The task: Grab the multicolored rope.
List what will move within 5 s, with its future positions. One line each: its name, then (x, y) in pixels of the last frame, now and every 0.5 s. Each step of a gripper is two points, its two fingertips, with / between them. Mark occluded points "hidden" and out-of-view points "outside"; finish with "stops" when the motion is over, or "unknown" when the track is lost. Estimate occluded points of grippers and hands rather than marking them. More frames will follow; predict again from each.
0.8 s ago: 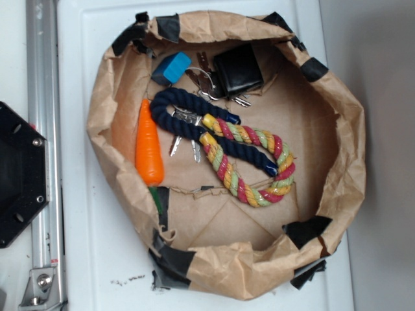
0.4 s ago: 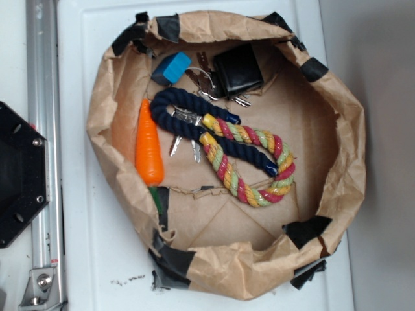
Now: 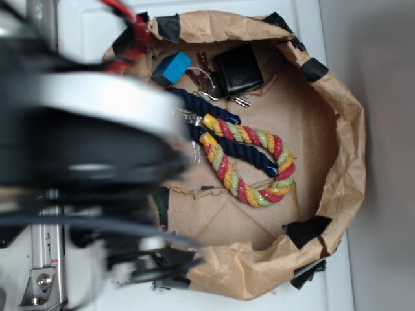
multicolored rope: (248, 161) (248, 161) (248, 161) (248, 161) (249, 161) (250, 161) (250, 161) (250, 161) (254, 161) (256, 164) (258, 170)
robot gripper: (133, 152)/(126, 204) (234, 125)/(226, 174) (261, 146)/(255, 194) (264, 160)/(258, 206) (250, 146)/(244, 192) (234, 128)/(226, 175) (237, 124)/(228, 172) (269, 144)/(258, 191) (283, 162)/(277, 190) (277, 181)/(273, 199) (261, 201)/(257, 216)

